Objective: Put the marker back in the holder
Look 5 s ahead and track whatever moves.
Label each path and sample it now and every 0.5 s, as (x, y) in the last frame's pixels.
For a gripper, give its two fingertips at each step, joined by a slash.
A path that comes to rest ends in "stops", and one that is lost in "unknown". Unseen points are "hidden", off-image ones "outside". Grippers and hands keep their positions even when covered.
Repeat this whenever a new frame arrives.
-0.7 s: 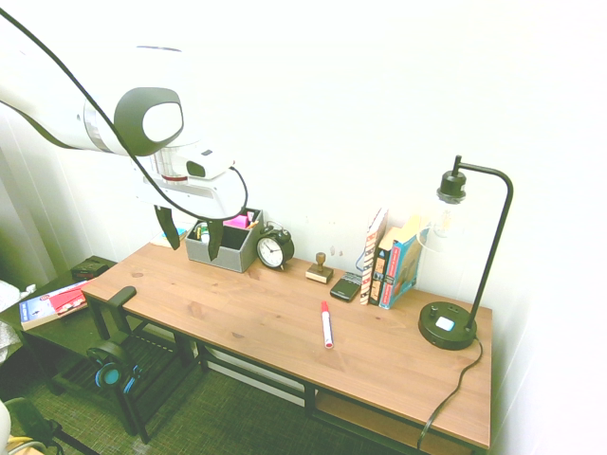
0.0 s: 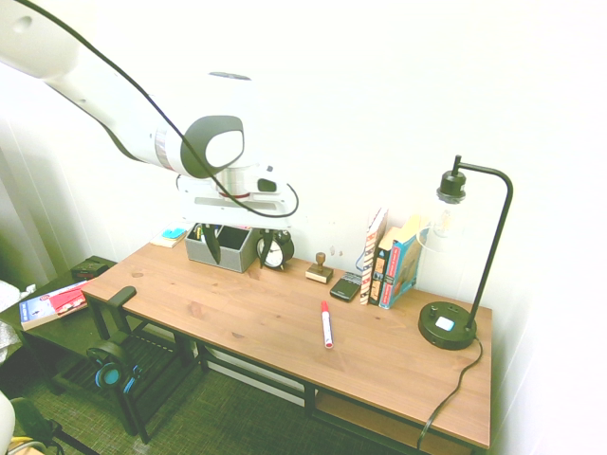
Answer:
white marker with red cap: (326, 325) (326, 325) (326, 325) (326, 325) (326, 325) (322, 319) (310, 304) (261, 255) (223, 218) (217, 219) (220, 227)
gripper: (257, 262)/(217, 257) (298, 283)/(259, 285) (332, 312)/(295, 314) (343, 331)/(306, 332) (338, 334)/(315, 335) (331, 336)/(325, 336) (318, 320)/(315, 320) (253, 247)/(250, 246) (216, 215)/(214, 213) (205, 210)/(204, 208) (212, 221)/(211, 219)

